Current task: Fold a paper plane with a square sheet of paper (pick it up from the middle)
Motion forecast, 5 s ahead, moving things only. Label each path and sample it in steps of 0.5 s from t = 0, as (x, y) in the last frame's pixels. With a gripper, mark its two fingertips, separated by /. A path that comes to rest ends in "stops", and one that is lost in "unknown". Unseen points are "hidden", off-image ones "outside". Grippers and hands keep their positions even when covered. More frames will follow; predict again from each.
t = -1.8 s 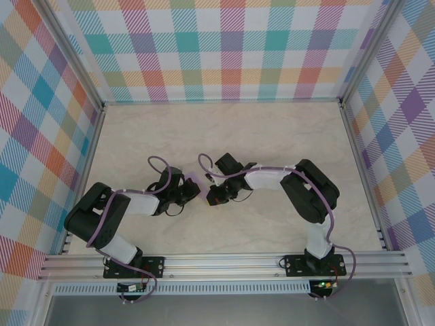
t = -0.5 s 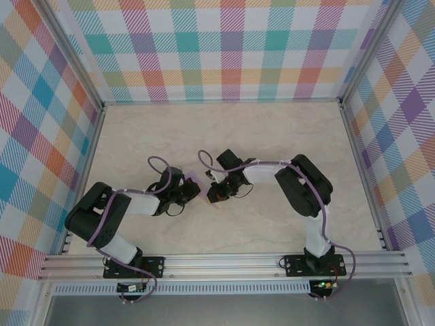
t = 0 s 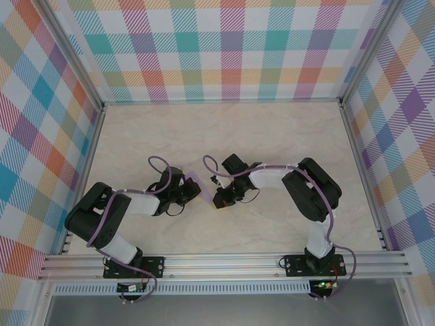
purple paper plane: (196, 185) (196, 185) (196, 185) (196, 185) (197, 186) (197, 186) (198, 187) (198, 187) (198, 186) (204, 180) (226, 172)
robot's left gripper: (200, 189)/(200, 189) (212, 193)/(212, 193) (208, 195)/(208, 195) (187, 186)/(187, 186) (173, 179)/(173, 178) (167, 182)/(177, 175) (187, 188)/(204, 180) (189, 189)/(202, 183) (188, 188)/(194, 185) (193, 178)/(193, 178) (222, 159)/(222, 159)
robot's right gripper: (215, 208)/(215, 208) (215, 207)/(215, 207) (216, 207)/(216, 207) (216, 207)/(216, 207) (216, 207)/(216, 207) (212, 187)/(224, 185) (233, 179)/(252, 180) (235, 177)/(255, 179) (235, 178)/(255, 179) (239, 178)/(259, 180) (250, 162)/(271, 167)

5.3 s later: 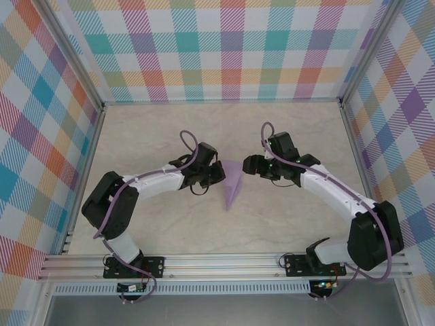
purple paper plane: (232, 181) (225, 187) (223, 190) (224, 189) (224, 189) (224, 189) (228, 187) (231, 186) (231, 177) (228, 164) (226, 150)
robot's left gripper: (223, 176)/(223, 176) (214, 190)/(214, 190) (215, 188)/(215, 188) (217, 186)/(217, 186) (217, 186)/(217, 186) (217, 186)/(217, 186) (204, 186)/(213, 180) (172, 190)/(192, 177) (168, 193)/(189, 180) (166, 195)/(187, 183) (165, 197)/(187, 185)
robot's right gripper: (245, 167)/(258, 170) (229, 189)/(238, 190) (225, 194)/(232, 193) (222, 197)/(231, 196) (224, 199)/(231, 199) (226, 196)/(230, 196) (230, 194)/(230, 194) (234, 192)/(237, 192) (234, 196)/(237, 195) (230, 178)/(230, 178) (228, 158)/(229, 158)

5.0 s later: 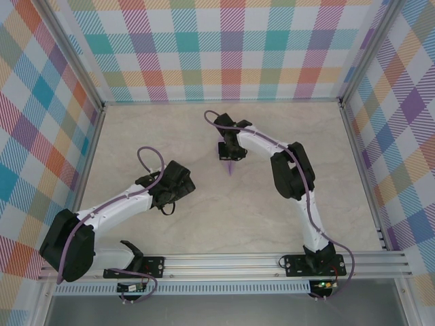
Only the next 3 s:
robot's left gripper: (165, 197)/(187, 185) (165, 198)/(187, 185) (163, 183)/(185, 170) (133, 163)/(156, 149) (122, 173)/(146, 165) (129, 168)/(152, 163) (136, 168)/(158, 164)
robot's right gripper: (228, 158)/(229, 158) (228, 160)/(229, 160) (223, 146)/(234, 147) (264, 126)/(291, 129) (303, 165)/(328, 172) (291, 158)/(315, 160) (289, 156)/(312, 157)

